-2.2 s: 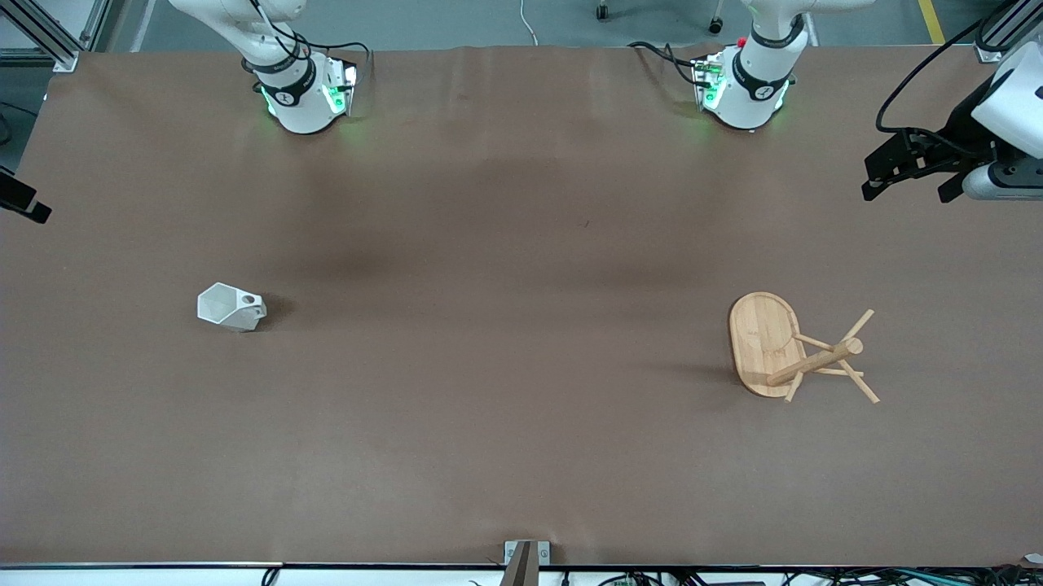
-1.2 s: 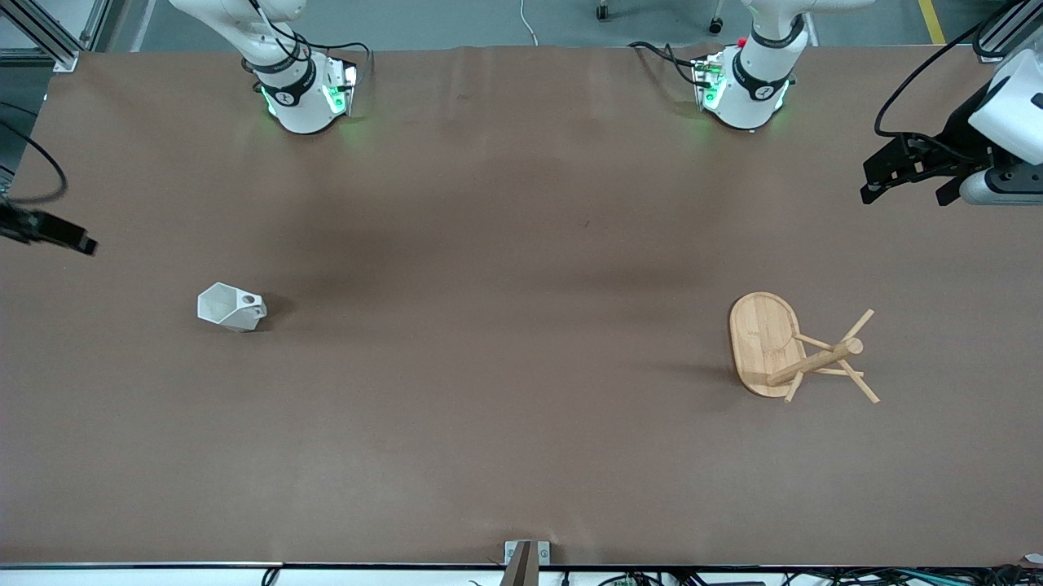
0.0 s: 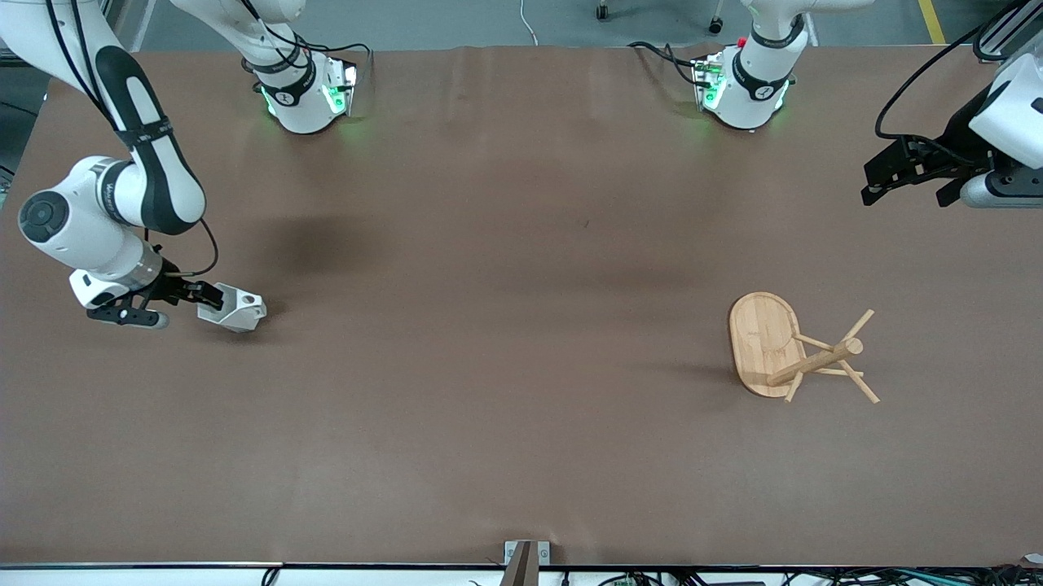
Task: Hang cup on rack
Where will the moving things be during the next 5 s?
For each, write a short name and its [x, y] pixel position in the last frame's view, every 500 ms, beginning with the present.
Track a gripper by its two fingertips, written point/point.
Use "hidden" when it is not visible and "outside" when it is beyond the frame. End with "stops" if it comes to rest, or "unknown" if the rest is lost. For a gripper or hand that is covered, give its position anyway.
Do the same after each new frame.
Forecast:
white faceted cup: [231, 308] [233, 309] [234, 310] [270, 298] [360, 269] [425, 248] [461, 235] [496, 222] [505, 218] [506, 217] [514, 206]
robot's left gripper: [868, 200]/[937, 201] [868, 200]/[937, 201] [868, 199]/[937, 199] [868, 198]/[937, 199] [869, 198]/[938, 199] [868, 195]/[939, 199] [803, 167]/[870, 200] [663, 98]/[706, 149] [582, 78]/[611, 134] [560, 140]/[588, 196] [540, 173]/[567, 228]
robot's right gripper: [175, 300]/[216, 305] [195, 305]/[214, 308] [212, 307]/[215, 307] [226, 302]/[229, 302] [347, 269]/[350, 269] [429, 236]/[430, 236] [469, 227]/[470, 226] [492, 220]/[493, 220] [495, 218]/[496, 218] [495, 216]/[496, 216] [506, 203]/[507, 203]

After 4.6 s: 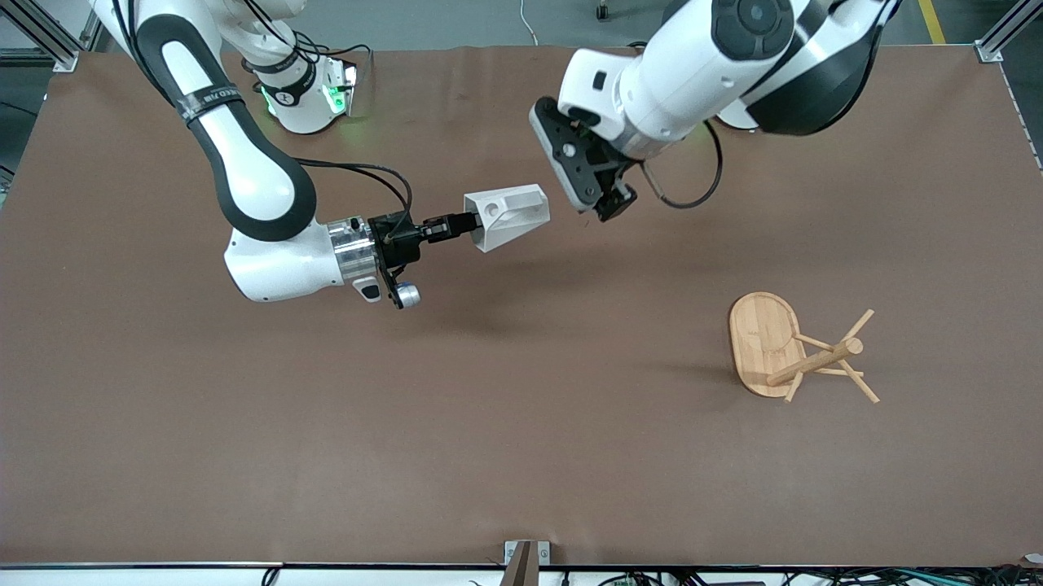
white faceted cup: [507, 216] [516, 203] [522, 193] [523, 191] [524, 191] [528, 188] [534, 192] [564, 222] [641, 272] [732, 319] [759, 339]
robot's left gripper: [555, 151]/[583, 206] [537, 172]/[563, 227] [530, 154]/[551, 211] [540, 142]/[559, 199] [533, 150]/[552, 205] [541, 159]/[556, 201] [547, 163]/[564, 204] [560, 177]/[583, 215] [640, 236]/[675, 264] [718, 287]/[757, 305] [743, 311]/[781, 324]
robot's right gripper: [496, 215]/[497, 215] [507, 201]/[509, 201] [515, 193]/[516, 193] [517, 189]/[519, 188] [517, 190]/[518, 190] [521, 187]/[523, 187] [518, 187]/[524, 185] [497, 202]/[513, 201] [367, 251]/[384, 252] [203, 279]/[237, 273] [33, 287]/[93, 283]

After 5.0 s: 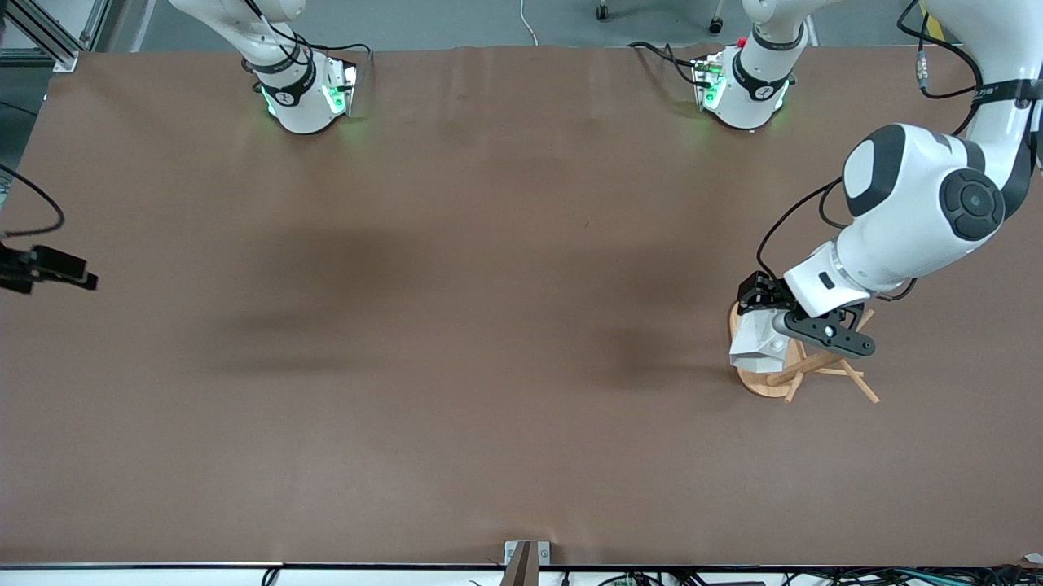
white faceted cup: [759, 339] [781, 347] [785, 349] [789, 352] [794, 355] stops
robot's left gripper: [743, 311]/[781, 324] [761, 319]/[798, 331] [762, 320]/[799, 330] [771, 317]/[807, 327] [778, 302]/[827, 315] [796, 267]/[854, 281] [830, 206]/[898, 214] [866, 183]/[941, 192] [855, 185]/[928, 193] [853, 187]/[925, 195] [858, 194]/[931, 202]
robot's right gripper: [33, 287]/[93, 283] outside/[49, 231] outside/[36, 223] stops

